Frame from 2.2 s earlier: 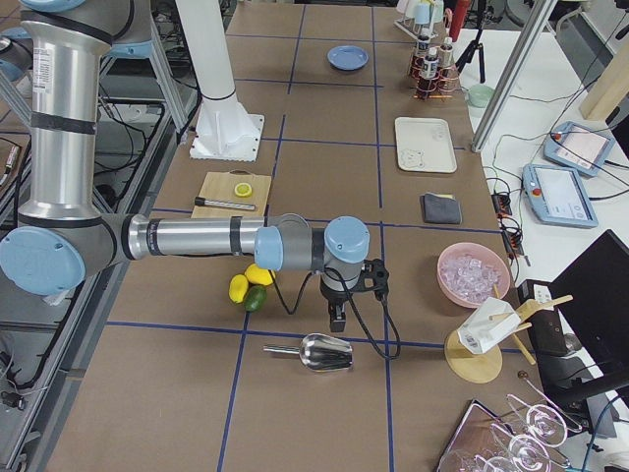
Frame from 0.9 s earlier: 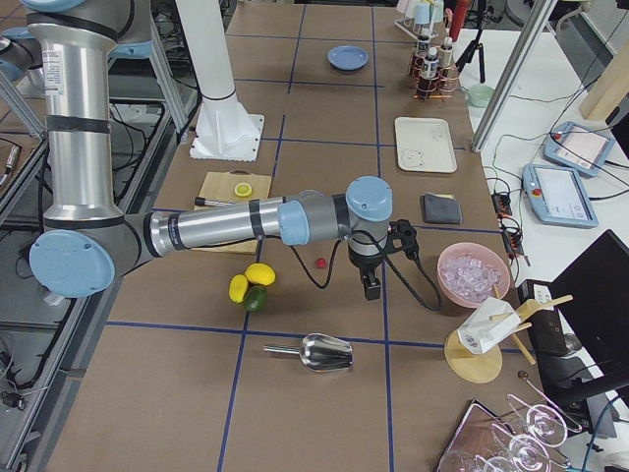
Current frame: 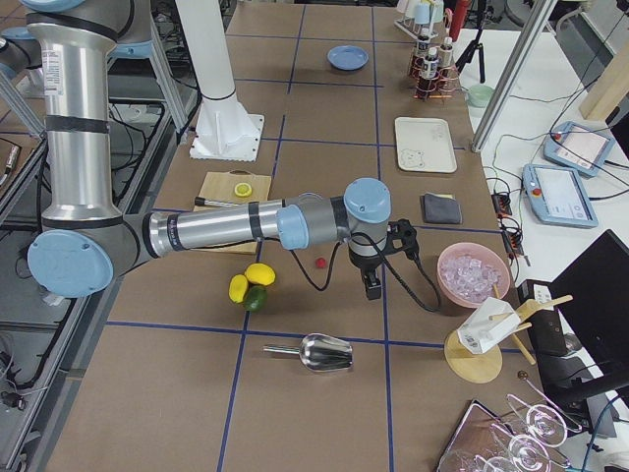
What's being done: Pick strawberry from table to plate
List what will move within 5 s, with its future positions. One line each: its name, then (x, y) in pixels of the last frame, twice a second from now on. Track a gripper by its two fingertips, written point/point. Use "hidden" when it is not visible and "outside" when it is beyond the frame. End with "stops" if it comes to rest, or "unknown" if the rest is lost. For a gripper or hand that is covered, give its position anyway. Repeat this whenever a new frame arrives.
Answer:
blue plate: (348, 57) (348, 57) (348, 57) (348, 57) (348, 64) (348, 74) (348, 83) (337, 119) (332, 132) (329, 137) (327, 140)
robot's left gripper: (368, 1)/(358, 8) (358, 30)/(354, 36) (352, 46)/(351, 48) (349, 49)/(349, 52) (349, 52)/(349, 52) (351, 50)/(351, 50) (352, 71)/(352, 71) (344, 111)/(344, 111) (336, 125)/(336, 125) stops
robot's right gripper: (362, 263)/(371, 294) (362, 263)/(370, 295) (361, 263)/(369, 295) (360, 263)/(368, 295) (360, 264)/(367, 296) (359, 265)/(367, 297) (357, 266)/(365, 298) (356, 268)/(363, 300) stops

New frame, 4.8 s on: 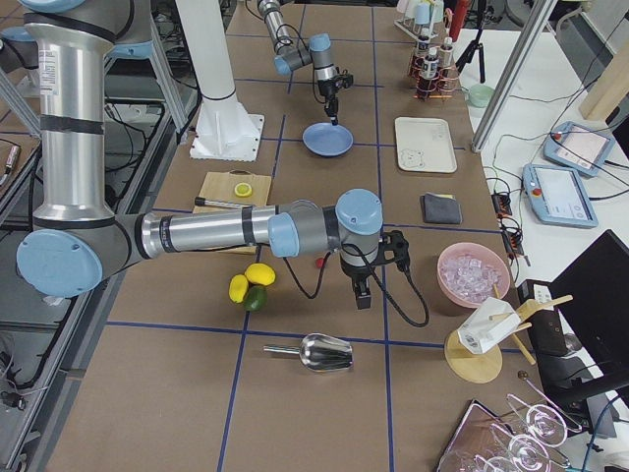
robot's left gripper: (335, 126)/(334, 127) (335, 126)/(334, 127) (341, 117)/(337, 121) (364, 66)/(355, 74) (372, 13)/(365, 22) outside/(355, 2) outside stops
robot's right gripper: (355, 270)/(361, 303) (354, 270)/(361, 303) (356, 266)/(362, 299) (362, 243)/(373, 273) (357, 216)/(366, 244) (352, 205)/(360, 232) (343, 203)/(348, 228) (333, 224)/(336, 248) (331, 243)/(335, 267) (324, 245)/(328, 268) (321, 249)/(325, 270)

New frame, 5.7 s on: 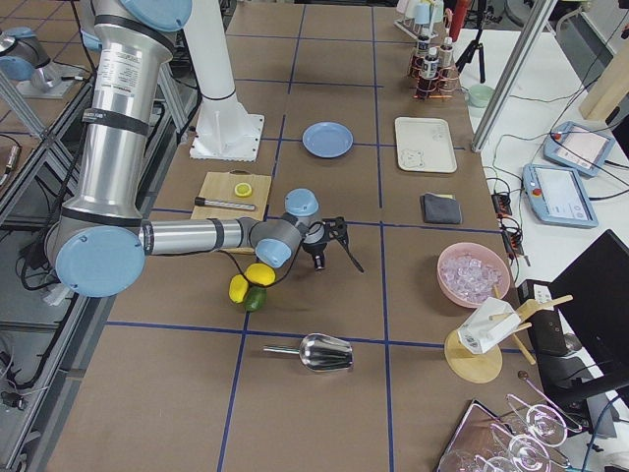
robot's right gripper: (321, 259)/(323, 269) (325, 237)/(327, 245) (339, 170)/(339, 177) (336, 131)/(335, 137) (333, 134)/(332, 139) (330, 139)/(329, 144) (329, 140)/(328, 145) (328, 140)/(327, 146) (341, 126)/(339, 140) (378, 150)/(382, 169) (384, 220)/(398, 244)

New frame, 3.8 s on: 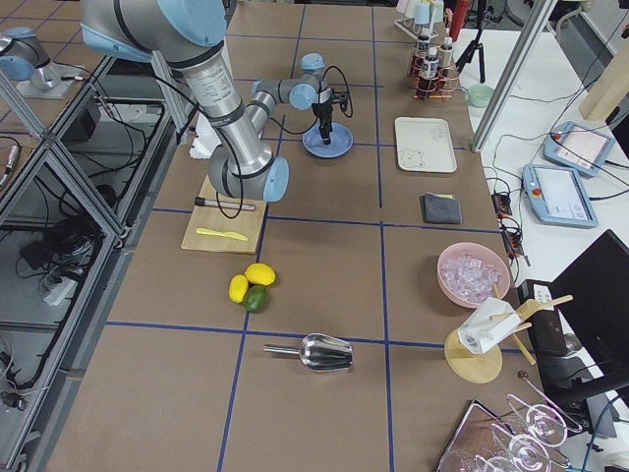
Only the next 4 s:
robot's right gripper: (331, 134)/(329, 144) (360, 131)/(360, 148) (388, 188)/(398, 209) (370, 252)/(381, 280) (334, 285)/(336, 318) (327, 287)/(328, 321) (324, 293)/(324, 327) stops

